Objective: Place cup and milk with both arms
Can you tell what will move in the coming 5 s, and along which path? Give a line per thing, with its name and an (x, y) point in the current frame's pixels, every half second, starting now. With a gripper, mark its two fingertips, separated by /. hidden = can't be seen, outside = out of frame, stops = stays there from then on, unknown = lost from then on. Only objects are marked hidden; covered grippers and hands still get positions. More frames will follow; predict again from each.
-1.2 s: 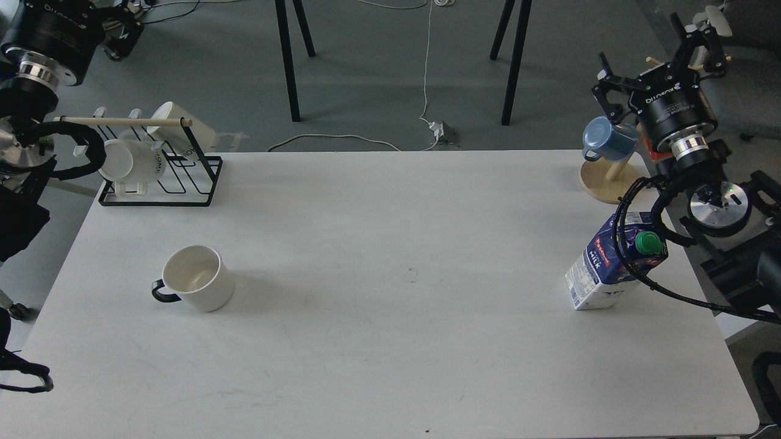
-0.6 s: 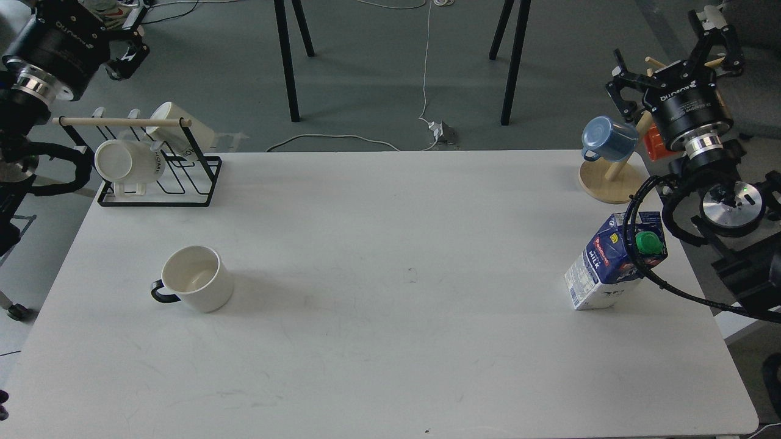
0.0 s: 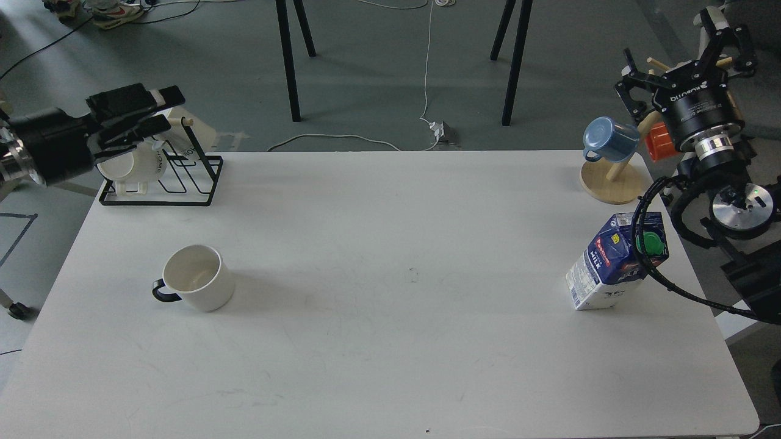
white mug with black handle: (196, 278) (196, 278) (196, 278) (256, 272) (336, 264) (408, 276) stops
robot's left gripper: (181, 128)/(164, 146) (195, 234)/(169, 225) (181, 260)/(171, 253) (183, 258)/(183, 258) (290, 227)/(290, 227) (395, 255)/(395, 254) (403, 263)/(397, 256) (403, 226)/(393, 217) outside/(343, 41) outside/(263, 40) outside/(256, 43)
robot's right gripper: (696, 21)/(626, 54) (710, 15)/(638, 49) (710, 14)/(638, 48) (714, 13)/(642, 48) (718, 12)/(645, 46) outside/(680, 33) outside/(680, 34) (764, 9)/(685, 47) outside/(715, 141) (755, 271)/(688, 291) (674, 296)/(615, 310)

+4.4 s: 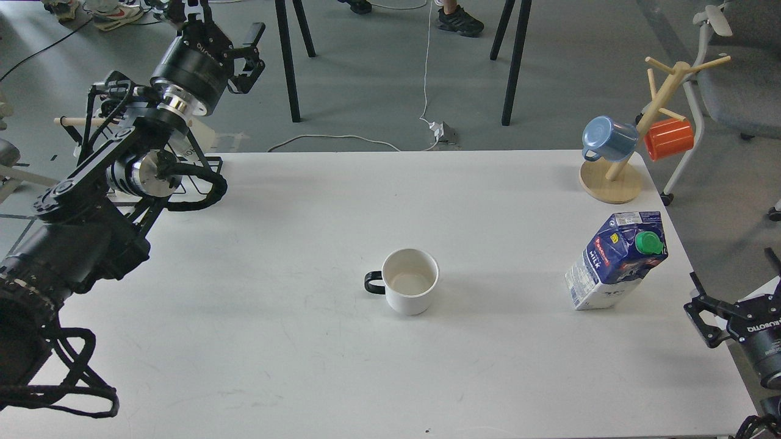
blue and white milk carton: (615, 261) (615, 261) (615, 261) (615, 260) (613, 255) (604, 257) (540, 253) (479, 252) (472, 258) stops
robot's left gripper: outside/(266, 38) outside/(258, 43) outside/(252, 45) outside/(247, 46) outside/(248, 51) (214, 3)/(253, 56) (207, 0)/(245, 53) (201, 5)/(238, 58) (202, 3)/(239, 56) (201, 4)/(238, 57) outside/(235, 52)
robot's right gripper: (762, 251)/(693, 271) (683, 300)/(623, 314) (656, 276)/(599, 290) (644, 269)/(594, 279) (635, 265)/(598, 271) (622, 269)/(589, 275) (582, 266)/(550, 273) (495, 261)/(465, 271) (488, 269)/(458, 281) (502, 270)/(452, 290) (557, 288)/(503, 313)

